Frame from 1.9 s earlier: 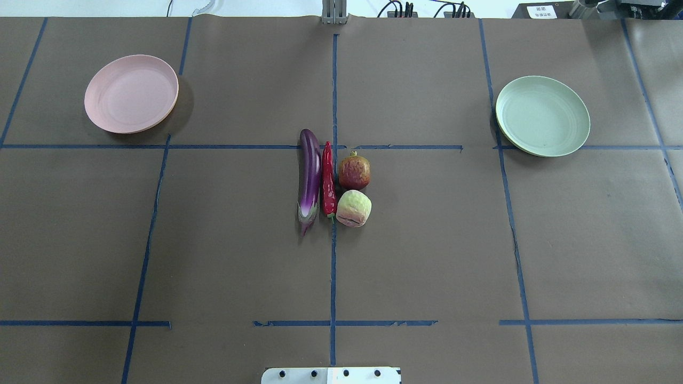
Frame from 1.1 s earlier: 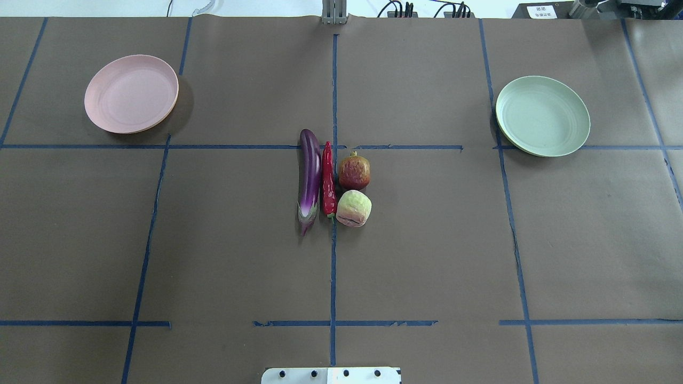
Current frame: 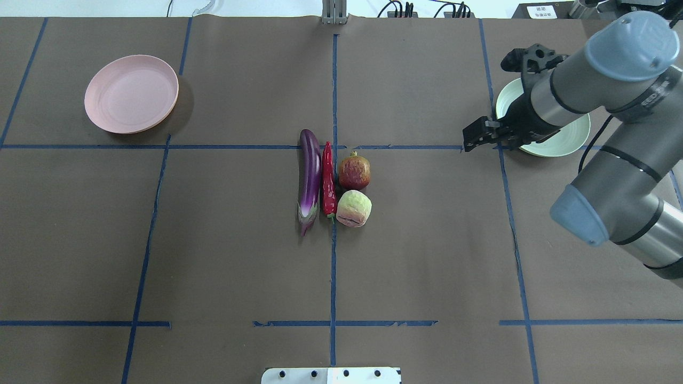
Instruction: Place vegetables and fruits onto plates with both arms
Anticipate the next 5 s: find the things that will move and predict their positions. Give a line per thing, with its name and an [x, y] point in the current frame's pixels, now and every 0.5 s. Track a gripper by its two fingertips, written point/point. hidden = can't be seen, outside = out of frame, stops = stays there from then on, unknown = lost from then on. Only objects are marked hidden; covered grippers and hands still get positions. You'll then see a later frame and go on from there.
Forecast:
pale peach: [353, 209] [353, 209] [353, 209] [353, 209] [352, 208] [350, 207] [372, 191] [447, 154] [515, 129] [539, 129] [547, 128]
robot's right gripper: [465, 148]/[505, 147] [421, 160]/[462, 161] [368, 177]/[410, 180] [339, 191]/[380, 194] [335, 202]/[375, 204] [332, 202]/[362, 204] [350, 185]/[383, 187] [429, 145]/[461, 139] [497, 124]/[526, 115] [524, 127]/[549, 119] [533, 126]/[559, 117]

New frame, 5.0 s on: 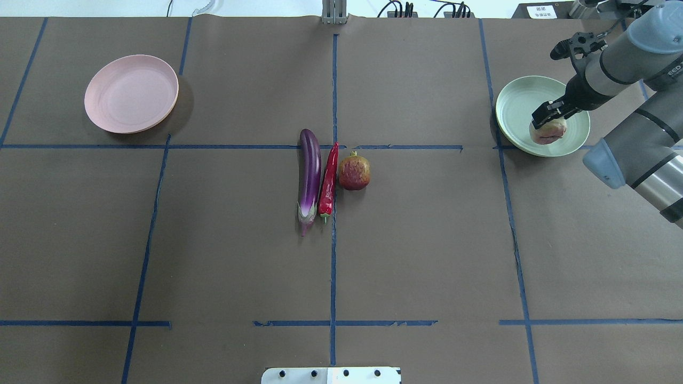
pale peach: [547, 128] [521, 121] [518, 118] stops
red pomegranate: [354, 172] [354, 172] [354, 172] [354, 172] [354, 172] [354, 172] [363, 166] [433, 138] [502, 111] [564, 91] [575, 107]
robot's right gripper: [533, 126]/[559, 117] [507, 115]/[541, 108] [405, 129]/[443, 130] [337, 155]/[377, 156] [335, 167]/[375, 167] [337, 173]/[375, 172] [332, 169]/[361, 169] [357, 129]/[388, 129] [478, 86]/[507, 79] [553, 94]/[577, 84] [566, 111]/[588, 101]

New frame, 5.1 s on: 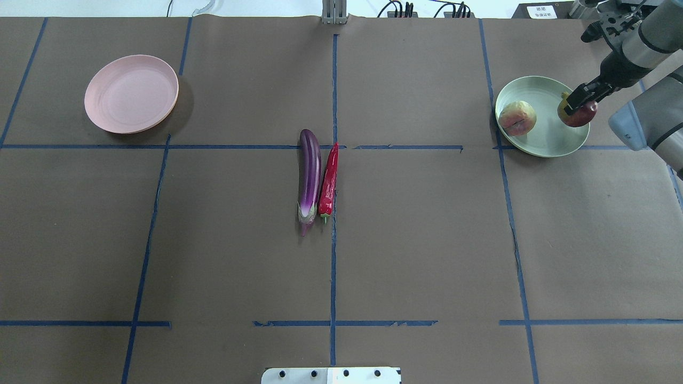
robot's left gripper: outside outside outside outside outside outside [105, 155]/[142, 162] [235, 201]/[275, 202] [279, 217]/[315, 218] [290, 217]/[319, 218] [292, 217]/[314, 218]
robot's right gripper: [565, 113]/[588, 104] [563, 115]/[592, 103] [608, 87]/[641, 78] outside outside outside stops

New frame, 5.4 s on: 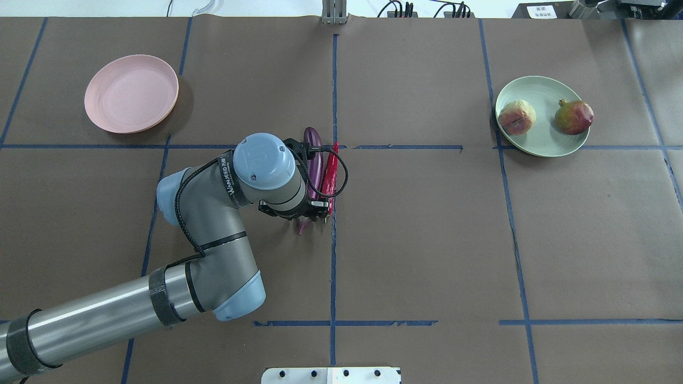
purple eggplant: [311, 177] [312, 174] [298, 151] [207, 101] [140, 80] [122, 85] [120, 90] stops
robot's left gripper: [292, 217]/[314, 218] [296, 215]/[312, 216] [289, 193]/[300, 193] [208, 142]/[219, 140] [115, 113]/[126, 112] [90, 115]/[108, 115] [81, 105]/[122, 103] [149, 127]/[192, 122] [249, 182]/[290, 177] [298, 193]/[336, 188] [307, 199]/[343, 195]

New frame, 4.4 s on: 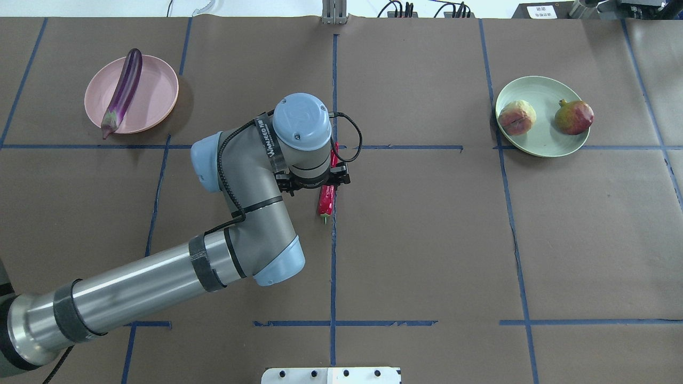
red chili pepper: [329, 182] [329, 182] [328, 177] [306, 153] [218, 108] [142, 84] [112, 83] stops
robot's left gripper: [294, 192]/[333, 187] [307, 198]/[343, 194] [317, 201]/[336, 199] [306, 173]/[317, 171] [215, 126]/[226, 125] [123, 97]/[134, 98] [99, 93]/[119, 96] [81, 81]/[121, 84] [48, 70]/[87, 76] outside outside

